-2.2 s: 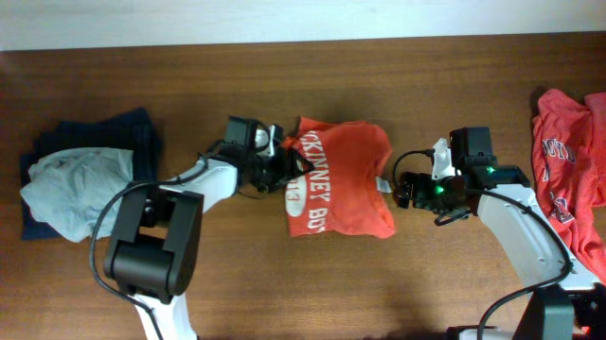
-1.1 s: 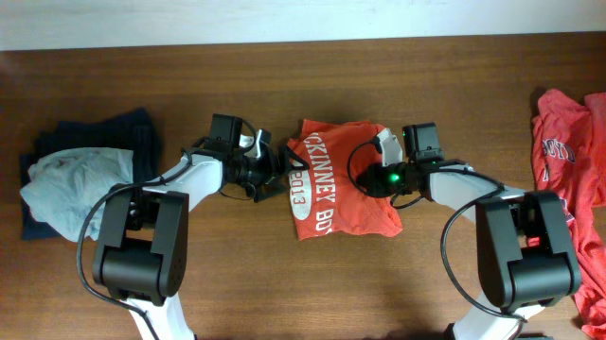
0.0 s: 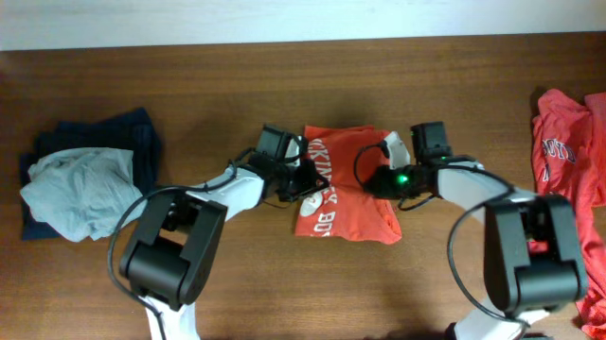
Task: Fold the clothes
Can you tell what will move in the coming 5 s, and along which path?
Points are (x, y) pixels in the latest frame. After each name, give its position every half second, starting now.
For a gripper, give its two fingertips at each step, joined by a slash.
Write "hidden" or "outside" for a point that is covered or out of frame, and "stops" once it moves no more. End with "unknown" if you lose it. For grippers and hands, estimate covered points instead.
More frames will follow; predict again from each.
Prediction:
red T-shirt with white lettering: (347, 184) (254, 142) (139, 136) (109, 148) (100, 165) (98, 176) (95, 176) (102, 171) (111, 166) (112, 168) (108, 168)
light grey garment: (79, 191) (79, 191) (92, 194) stops
robot's left gripper: (324, 183)/(326, 182) (234, 124)/(238, 122) (90, 111)/(93, 108) (61, 136)/(64, 132) (37, 125)/(41, 122) (76, 196)/(93, 171) (44, 215)/(78, 175) (90, 209)/(112, 182) (125, 181)/(135, 162) (100, 203)/(119, 172) (72, 222)/(96, 187)
robot's right gripper: (365, 188)/(365, 188) (405, 143)/(405, 143) (404, 148)/(405, 148) stops

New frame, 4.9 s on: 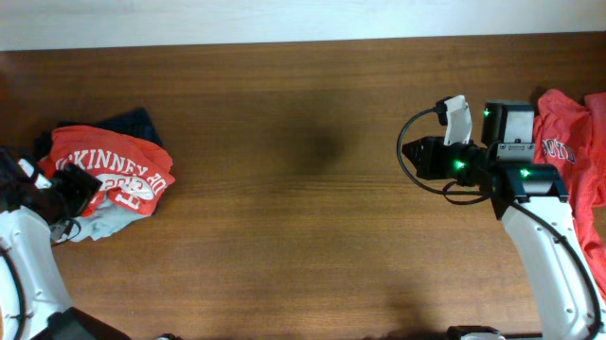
robot's left gripper: (73, 219)/(96, 183) (66, 231)/(94, 198) (69, 232)/(94, 207) (57, 208)/(61, 204) (47, 246)/(64, 214) (61, 243)/(65, 199) (93, 234)/(80, 197) (105, 228)/(89, 194) (92, 216)/(76, 184) (56, 198)/(70, 172) (38, 189)/(91, 160)

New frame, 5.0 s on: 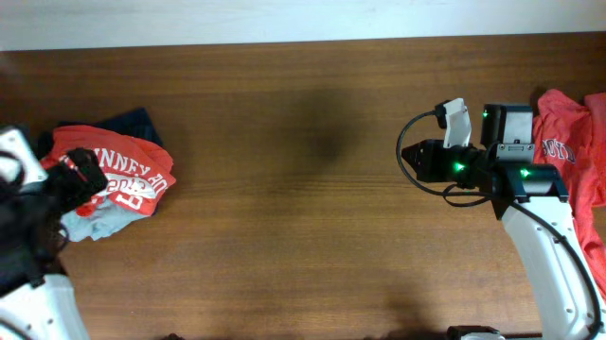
robot's left gripper: (37, 184)/(89, 156) (39, 244)/(82, 205) (51, 224)/(93, 196) (58, 205)/(85, 190) (71, 196)/(71, 196) (27, 181)/(30, 179) (62, 219)/(92, 198) (90, 203)/(90, 203) (24, 196)/(24, 196) outside/(32, 192) (101, 162)/(101, 162)

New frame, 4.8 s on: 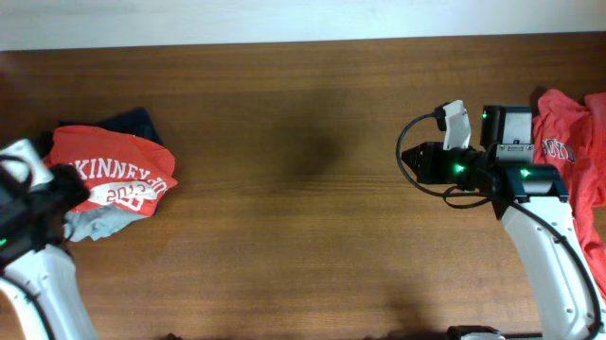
robot's left gripper: (65, 176)/(74, 171) (103, 178)/(103, 178) (85, 179)/(98, 165) (126, 143)/(179, 160) (126, 155)/(184, 179) stops
robot's right gripper: (403, 156)/(405, 156) (403, 162)/(405, 162) (401, 163)/(406, 163) (399, 135)/(423, 133) (403, 132)/(443, 122) (395, 143)/(431, 130) (425, 128)/(469, 117) (457, 193)/(517, 190) (436, 223)/(487, 223) (425, 231)/(472, 231) (425, 231)/(472, 231)

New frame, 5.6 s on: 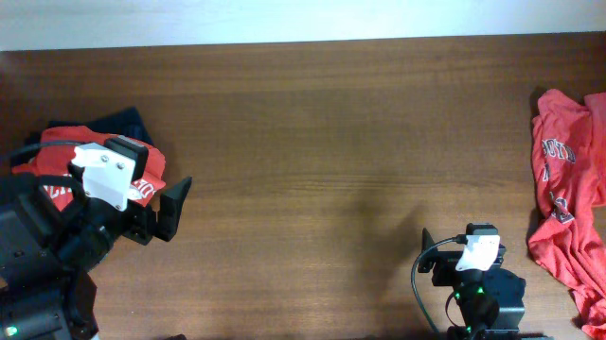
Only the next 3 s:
robot's left gripper: (126, 154)/(184, 178) (143, 163)/(200, 190) (179, 214)/(229, 240) (193, 216)/(238, 241) stops

